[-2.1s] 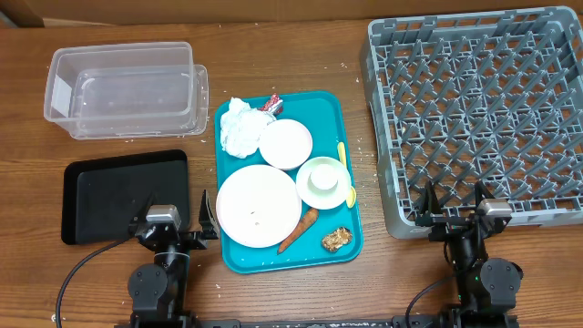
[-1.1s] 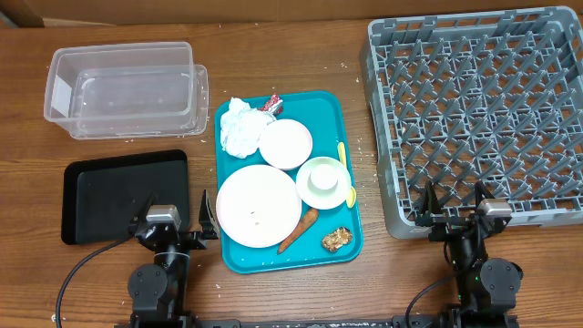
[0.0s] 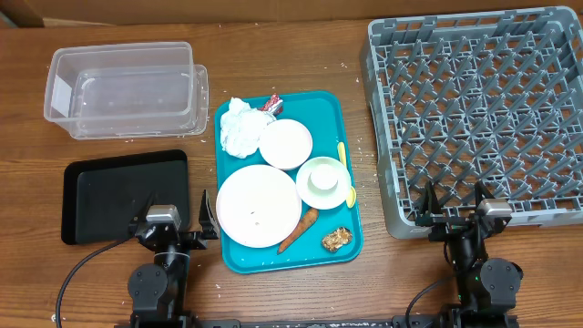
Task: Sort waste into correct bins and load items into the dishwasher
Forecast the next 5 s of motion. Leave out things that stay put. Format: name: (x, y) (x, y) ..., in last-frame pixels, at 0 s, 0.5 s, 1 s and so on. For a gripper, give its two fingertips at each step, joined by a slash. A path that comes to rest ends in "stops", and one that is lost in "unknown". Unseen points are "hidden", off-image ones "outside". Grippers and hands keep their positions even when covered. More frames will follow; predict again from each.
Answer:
robot's left gripper: (155, 194)/(203, 191) (155, 194)/(203, 191) (188, 190)/(225, 194) (196, 185)/(236, 202) (209, 175)/(251, 178) (262, 181)/(306, 193) (269, 192)/(317, 198) (278, 209)/(324, 213) (281, 205)/(325, 212) (288, 199)/(316, 209) (284, 204)/(302, 211)

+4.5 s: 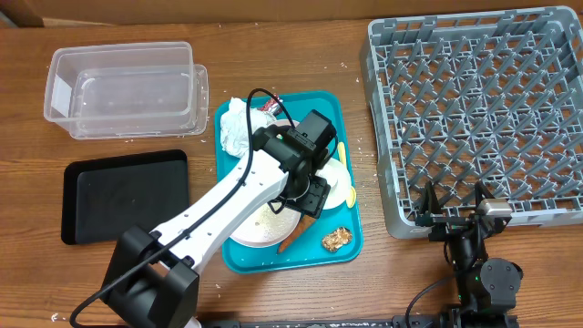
robot's left gripper: (288, 199)/(317, 209) (284, 204)/(303, 212) (284, 198)/(304, 208) (286, 212)/(299, 220) (316, 230)/(344, 249) (322, 231)/(350, 250) (313, 235)/(346, 257) (316, 237)/(344, 266) (314, 237)/(341, 266) (306, 221)/(336, 256) (302, 196)/(337, 226)

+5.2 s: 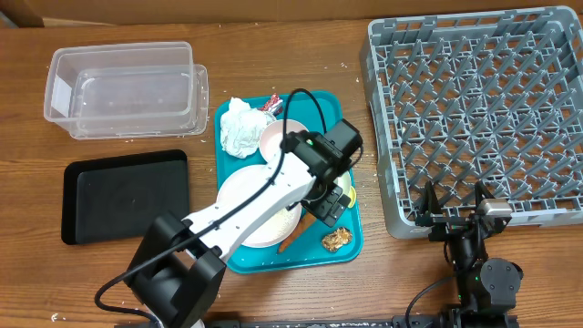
robot's left gripper: (293, 189)/(330, 215) (320, 209)/(348, 243) (310, 234)/(336, 269) (315, 231)/(340, 267) (333, 220)/(355, 251) (322, 225)/(344, 256) (318, 224)/(341, 251) (319, 227)/(339, 250) (316, 234)/(338, 256) (319, 235)/(336, 252) (318, 237)/(333, 252)

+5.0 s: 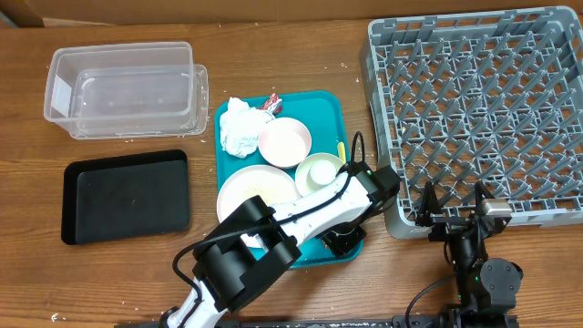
golden brown food scrap: hidden hidden (329, 240) (328, 238) (327, 234) (318, 225) (302, 204) (257, 172) (189, 154) (144, 159) (140, 174)
robot's left gripper: (318, 237)/(333, 252) (320, 239)/(332, 252) (319, 244)/(327, 252) (322, 243)/(328, 250) (324, 226)/(330, 231) (308, 206)/(308, 206) (299, 200)/(299, 200) (250, 159)/(250, 159) (160, 143)/(160, 143) (118, 149)/(119, 149) (128, 185)/(130, 184)

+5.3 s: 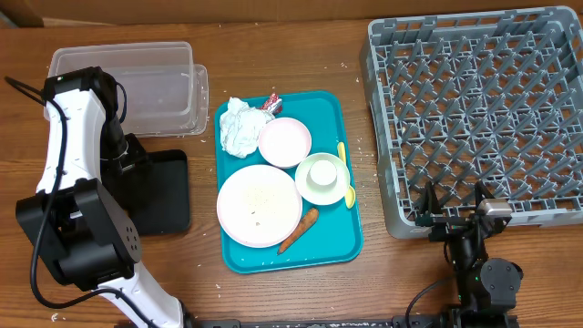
robot's left gripper: (112, 195)/(142, 180) (124, 176)/(156, 162) (243, 164)/(266, 167) (300, 196)/(318, 204) (303, 209)/(312, 215) (301, 217)/(315, 226) (302, 216)/(315, 225) (303, 215)/(316, 226) (306, 220)/(318, 231) (299, 224)/(312, 236) (303, 220)/(317, 233)

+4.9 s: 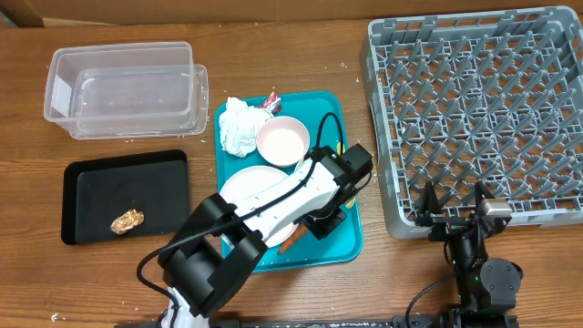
orange carrot: (301, 231) (301, 231) (301, 231) (300, 231) (300, 231) (301, 232) (307, 237) (310, 239) (313, 242) stops
robot's left gripper: (303, 220)/(316, 234) (302, 221)/(317, 235) (299, 222)/(313, 237) (297, 223)/(313, 239) (299, 236)/(313, 253) (292, 230)/(307, 248) (300, 237)/(314, 253) (302, 242)/(312, 253) (303, 237)/(317, 251) (309, 241)/(322, 255) (310, 243)/(319, 252)

